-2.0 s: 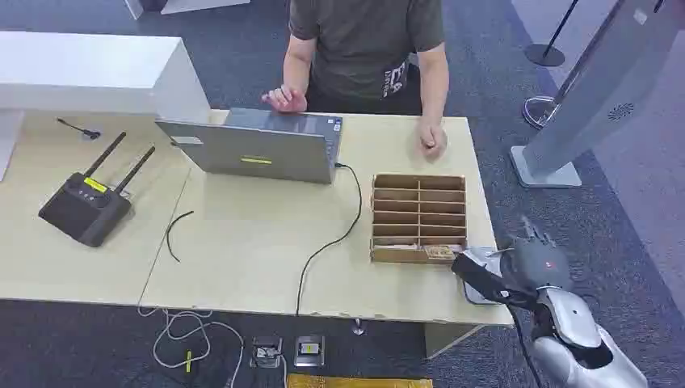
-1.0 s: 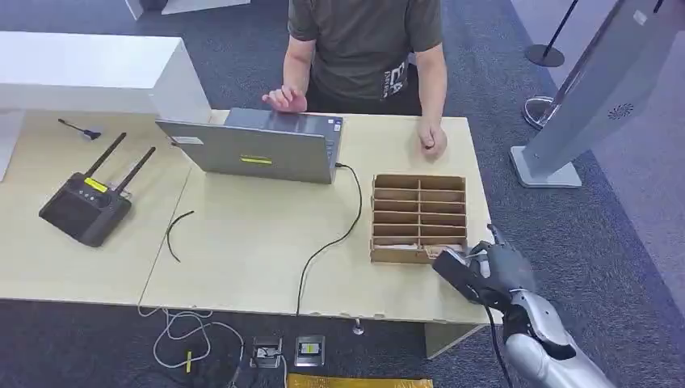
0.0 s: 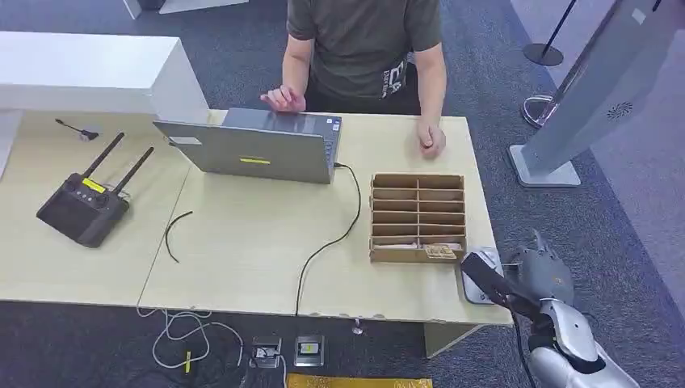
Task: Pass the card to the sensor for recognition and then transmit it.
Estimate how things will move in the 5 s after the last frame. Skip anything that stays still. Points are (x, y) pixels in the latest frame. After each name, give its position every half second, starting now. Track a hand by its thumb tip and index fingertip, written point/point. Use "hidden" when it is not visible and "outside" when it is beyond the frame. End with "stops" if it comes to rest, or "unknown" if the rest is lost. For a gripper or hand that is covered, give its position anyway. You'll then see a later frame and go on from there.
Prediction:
tan printed card: (507, 265) (517, 237) (527, 208) (518, 187) (496, 169) (437, 145) (397, 148) stops
right robot hand: (511, 268)/(513, 260) (520, 240)/(520, 231) (530, 212)/(528, 202) (518, 202)/(524, 180) (491, 205)/(514, 163) (481, 208)/(510, 155) (479, 217)/(508, 164) (478, 245)/(500, 182) (478, 267)/(493, 201) (466, 273)/(479, 214) (449, 278)/(461, 222)
human hand on the right: (428, 146)/(424, 151) (459, 149)/(454, 165) (491, 153)/(485, 180) (499, 155)/(490, 180) (493, 156)/(479, 172) (445, 140)/(441, 150) (406, 143)/(413, 153) (397, 144)/(404, 156) (393, 144)/(399, 156) stops

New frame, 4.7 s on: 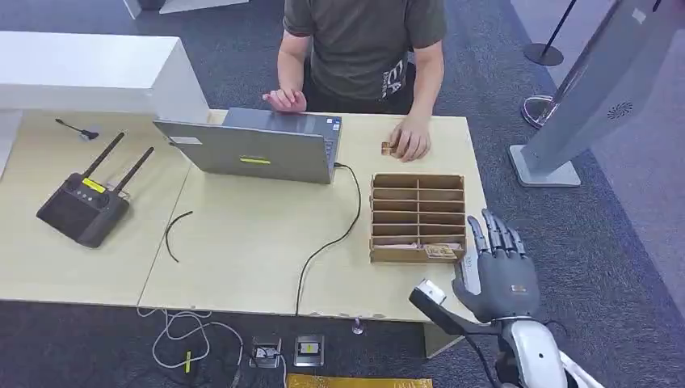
right robot hand: (457, 271)/(471, 218) (444, 283)/(455, 224) (433, 290)/(444, 229) (427, 289)/(440, 229) (426, 285)/(440, 226) (427, 286)/(440, 227) (427, 285)/(440, 227) stops

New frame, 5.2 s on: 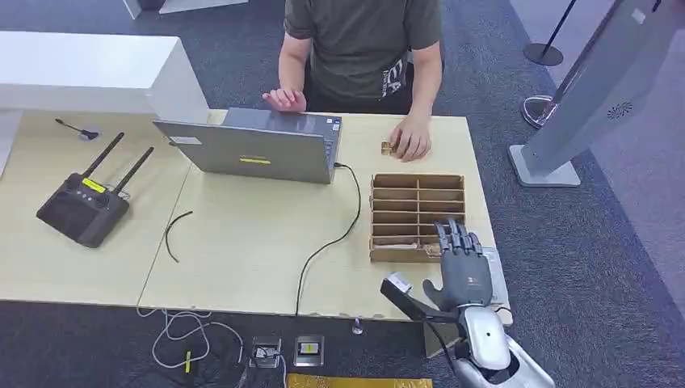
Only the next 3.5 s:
tan printed card: (440, 252) (439, 253) (439, 254) (439, 254) (446, 236) (455, 185) (447, 170) (438, 158)
right robot hand: (426, 282)/(438, 224) (431, 272)/(438, 235) (437, 262)/(439, 245) (438, 260)/(439, 248) (447, 240)/(448, 227) (458, 189)/(459, 177) (454, 174)/(454, 160) (449, 177)/(458, 147)
human hand on the right: (391, 145)/(398, 156) (391, 145)/(398, 156) (391, 145)/(398, 156) (391, 145)/(398, 156) (390, 144)/(397, 156) (413, 120)/(420, 149) (434, 146)/(431, 167) (437, 154)/(430, 166)

